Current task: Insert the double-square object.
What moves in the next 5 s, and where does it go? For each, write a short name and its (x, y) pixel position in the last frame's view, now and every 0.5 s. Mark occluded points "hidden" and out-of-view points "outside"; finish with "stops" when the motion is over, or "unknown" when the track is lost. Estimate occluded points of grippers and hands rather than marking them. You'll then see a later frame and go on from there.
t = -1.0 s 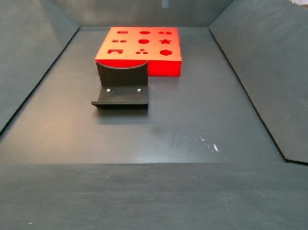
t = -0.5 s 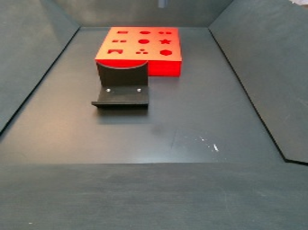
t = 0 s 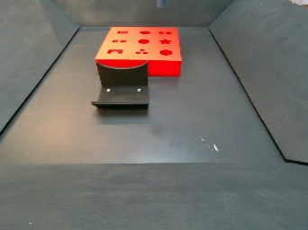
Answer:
blue-grey double-square peg: (162, 3) (157, 4) (146, 4) (136, 5) (127, 7) (120, 11) (119, 15) (115, 19) (114, 19) (118, 19) (119, 22)

